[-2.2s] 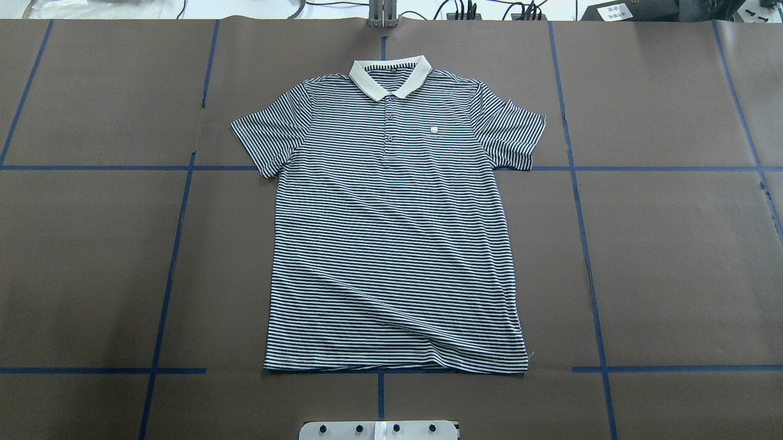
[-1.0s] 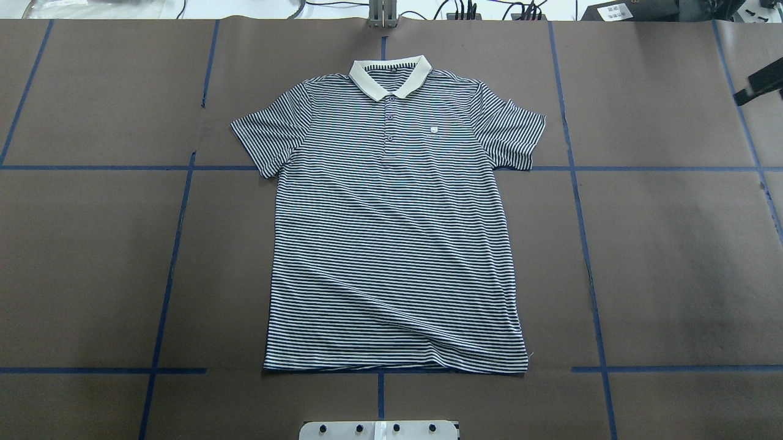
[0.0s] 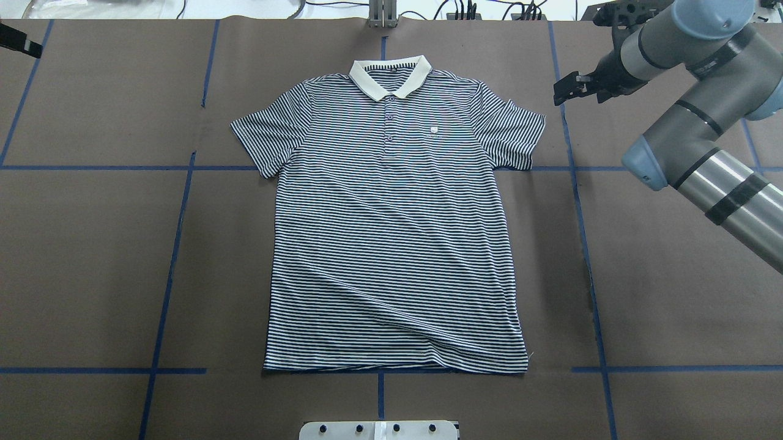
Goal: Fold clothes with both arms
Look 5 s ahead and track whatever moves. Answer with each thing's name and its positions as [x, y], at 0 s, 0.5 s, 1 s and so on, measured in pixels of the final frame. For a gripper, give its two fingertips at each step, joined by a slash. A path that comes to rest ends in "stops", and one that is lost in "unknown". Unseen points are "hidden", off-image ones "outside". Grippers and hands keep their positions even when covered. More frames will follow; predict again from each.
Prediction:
robot's left gripper: outside/[40, 54] [63, 53]/[106, 58] [71, 51]/[114, 55] [72, 50]/[115, 54] [74, 47]/[117, 51] [78, 45]/[121, 48] [80, 45]/[122, 49] [81, 47]/[123, 51] [101, 53]/[142, 55] [183, 96]/[224, 88] [216, 124]/[255, 115]
robot's right gripper: [557, 100]/[597, 97] [529, 105]/[567, 101] [526, 117]/[562, 113] [529, 122]/[559, 118] [537, 120]/[542, 119] [523, 116]/[524, 115] [477, 110]/[478, 110] [438, 107]/[439, 107] [419, 109]/[444, 106] [434, 113]/[477, 112] [481, 119]/[525, 118]

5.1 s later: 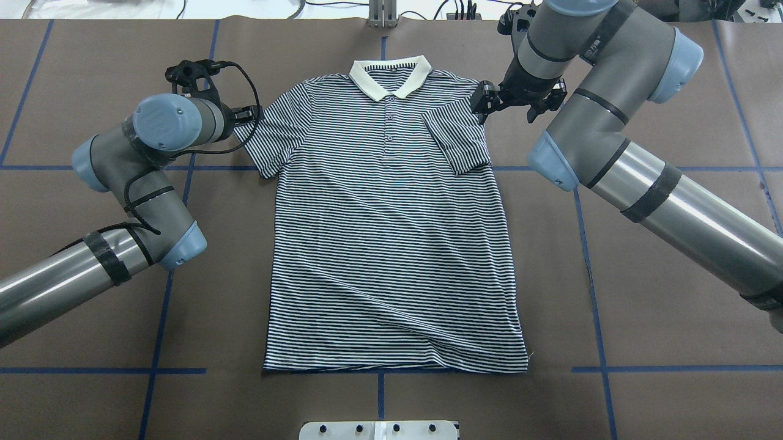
robot's left gripper: [216, 125]/[255, 116] [216, 127]/[255, 120] [222, 125]/[258, 120] [240, 121]/[249, 120] [250, 115]/[251, 115] [278, 95]/[279, 95] [337, 96]/[337, 96] [353, 100]/[362, 97] [322, 127]/[363, 114] [247, 163]/[295, 155] [231, 184]/[282, 176]
robot's right gripper: [482, 120]/[526, 118] [482, 125]/[527, 123] [481, 124]/[525, 122] [479, 119]/[523, 117] [481, 120]/[525, 118] [484, 119]/[527, 117] [491, 117]/[535, 116] [492, 116]/[536, 115] [489, 131]/[533, 133] [488, 227]/[533, 232] [485, 297]/[532, 305]

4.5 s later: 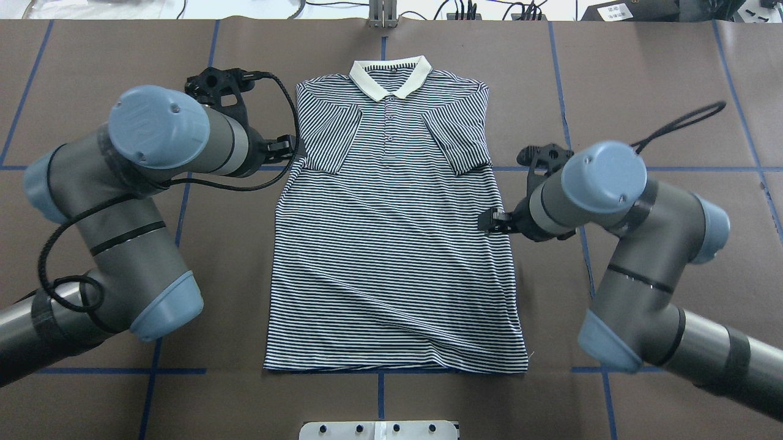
robot's left gripper: [245, 164]/[294, 156] [232, 184]/[282, 176] [234, 187]/[285, 180] [239, 185]/[290, 178] [239, 185]/[289, 178] [239, 184]/[290, 178] [239, 184]/[290, 177] [251, 232]/[298, 216] [254, 326]/[301, 305] [248, 361]/[294, 339] [249, 366]/[292, 345]
robot's right gripper: [488, 230]/[533, 235] [485, 299]/[532, 307] [485, 332]/[533, 342] [490, 344]/[539, 354] [494, 346]/[538, 356] [502, 350]/[526, 355] [511, 351]/[512, 351] [502, 349]/[503, 349] [493, 338]/[493, 338] [485, 335]/[486, 335] [485, 331]/[486, 331]

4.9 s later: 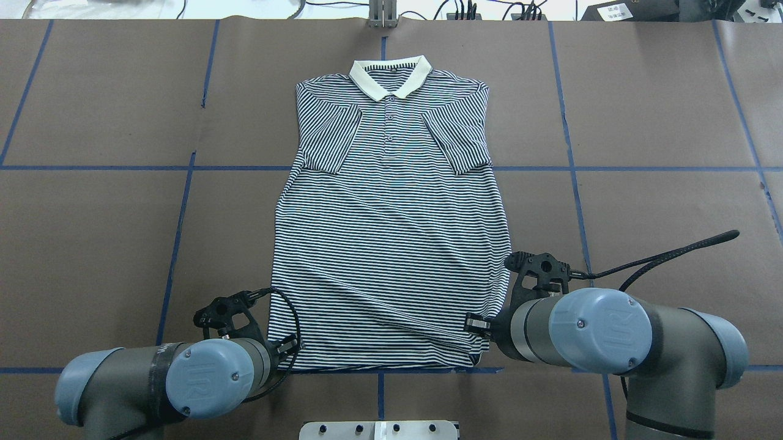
striped polo shirt: [390, 222] [390, 222] [390, 223] [387, 233] [383, 264] [378, 291] [377, 271] [379, 237] [379, 221] [378, 212] [380, 204]
robot's left gripper: [249, 366]/[292, 345] [264, 359]/[281, 351] [274, 354]/[275, 354] [259, 357]/[259, 357] [255, 409]/[256, 409] outside [235, 380]/[235, 380] [250, 278]/[251, 277] [255, 211]/[255, 211] [249, 175]/[250, 175] [251, 171]/[251, 171]
robot's right gripper: [485, 331]/[486, 331] [486, 328]/[486, 329] [486, 325]/[487, 325] [493, 330]/[493, 330] [511, 375]/[512, 376] [521, 410]/[521, 410] [510, 322]/[510, 322] [493, 230]/[493, 230] [494, 170]/[494, 170] [488, 144]/[488, 144] [491, 124]/[492, 124]

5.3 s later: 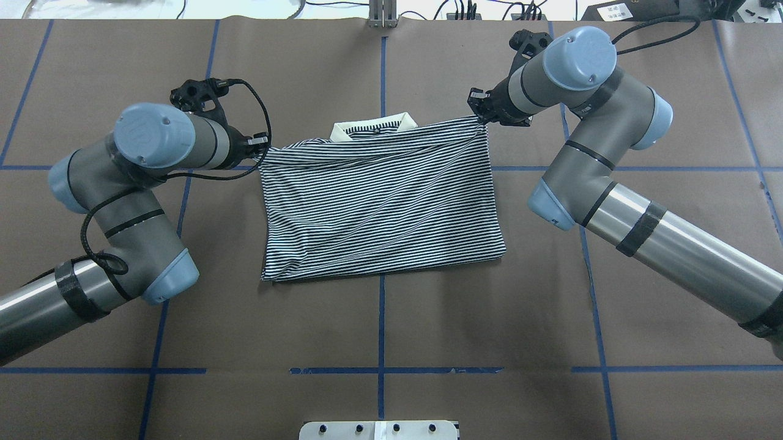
robot's left gripper: [254, 151]/[255, 150] [249, 127]/[249, 126] [250, 129]/[251, 129] [256, 127]/[256, 127] [251, 128]/[272, 123] [237, 127]/[280, 117] [240, 124]/[283, 113] stops
robot's right gripper: [481, 118]/[481, 118] [478, 119]/[478, 119] [476, 115]/[476, 115] [471, 111]/[472, 112] [461, 110]/[485, 118] [461, 121]/[501, 135] [472, 188]/[512, 199] [471, 221]/[510, 229] [468, 241]/[507, 248] [472, 248]/[503, 253] [487, 249]/[490, 249]

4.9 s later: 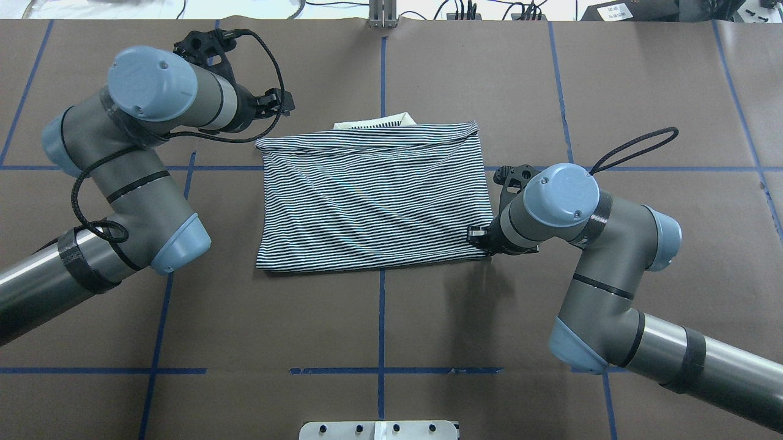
striped polo shirt: [377, 197] [389, 208] [436, 255] [453, 288] [471, 321] [477, 334] [477, 334] [477, 334] [477, 334] [458, 317] [433, 297]
robot's left gripper: [242, 124]/[286, 111] [243, 124]/[287, 110] [242, 124]/[286, 110] [240, 128]/[283, 113] [260, 166]/[302, 149] [307, 284]/[344, 257] [317, 327]/[354, 299] [321, 340]/[356, 314] [330, 339]/[353, 323] [341, 330]/[342, 329] [322, 282]/[323, 281]
robot's right gripper: [484, 249]/[493, 250] [501, 258]/[502, 259] [545, 350]/[547, 351] outside [535, 438]/outside [474, 345]/[524, 366] [465, 319]/[513, 342] [466, 317]/[514, 340] [467, 316]/[515, 339] [470, 310]/[518, 334] [473, 299]/[521, 324]

